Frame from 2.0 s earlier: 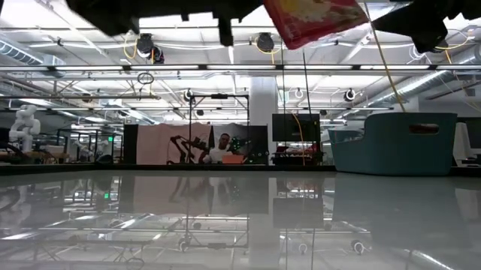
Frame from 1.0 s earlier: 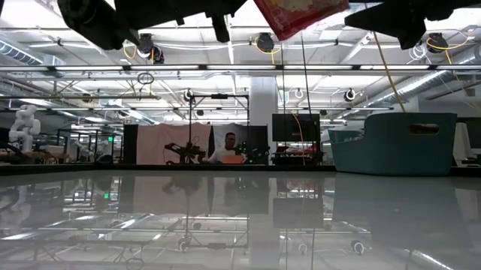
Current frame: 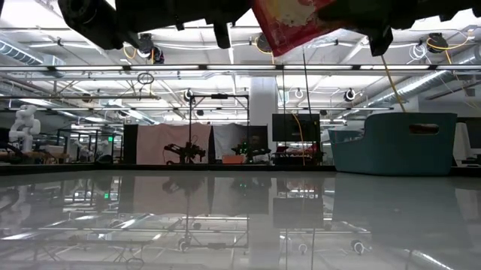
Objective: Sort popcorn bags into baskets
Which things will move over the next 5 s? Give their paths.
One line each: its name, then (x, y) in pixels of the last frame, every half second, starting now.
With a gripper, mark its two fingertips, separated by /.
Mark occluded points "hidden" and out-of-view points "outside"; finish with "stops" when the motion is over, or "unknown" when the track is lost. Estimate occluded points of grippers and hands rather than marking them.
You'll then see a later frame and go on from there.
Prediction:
red and yellow popcorn bag: (295, 12) (320, 5) (355, 13) (365, 22) (370, 31) (372, 43) (371, 55) (376, 53) (369, 32) (359, 56) (367, 80)
robot's left gripper: outside (269, 40)/(279, 20) (268, 59)/(276, 43) (270, 43)/(275, 28) (270, 35)/(275, 18) (271, 26)/(276, 8) (272, 21)/(277, 3) (272, 28)/(278, 13) (272, 35)/(278, 21) (273, 31)/(278, 16) (274, 28)/(279, 12)
robot's right gripper: (318, 18)/(318, 19) outside (385, 1)/(385, 1) (397, 6)/(398, 7) (399, 24)/(399, 24) (401, 34)/(401, 35) (399, 55)/(399, 55) (389, 53)/(389, 53) (394, 19)/(394, 19) (352, 49)/(352, 49) (388, 71)/(388, 71)

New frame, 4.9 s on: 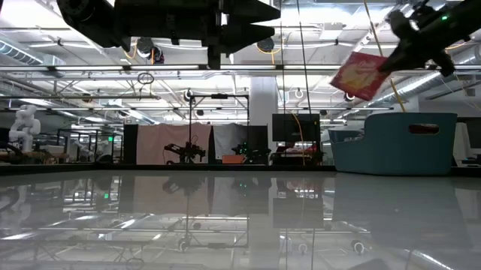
red and yellow popcorn bag: (362, 76) (389, 96) (402, 110) (403, 117) (404, 125) (404, 132) stops
robot's left gripper: (274, 29)/(279, 13) (275, 23)/(280, 5) (275, 18)/outside (275, 18)/outside (264, 7)/outside (228, 21)/(228, 21) (198, 54)/(198, 53) (177, 73)/(177, 73) (167, 77)/(167, 77) (146, 78)/(145, 78) (141, 66)/(141, 66)
robot's right gripper: (380, 69)/(380, 69) (412, 85)/(412, 85) (418, 92)/(421, 93) (417, 81)/(426, 85) (369, 20)/(371, 28) (346, 44)/(346, 44) (351, 62)/(351, 62) (359, 75)/(359, 75) (363, 97)/(363, 97) (369, 89)/(369, 89) (381, 78)/(381, 78)

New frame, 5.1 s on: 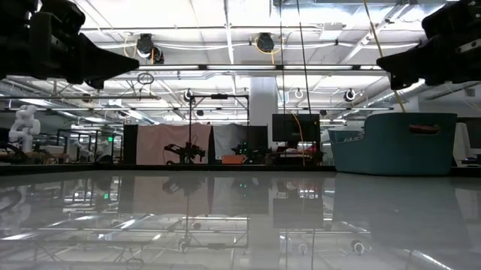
robot's left gripper: (140, 65)/(139, 65) (136, 57)/(136, 57) (135, 55)/(135, 55) (124, 45)/(124, 45) (110, 41)/(109, 40) (114, 57)/(113, 57) (109, 59)/(108, 59) (111, 64)/(108, 62) (112, 59)/(109, 57) stops

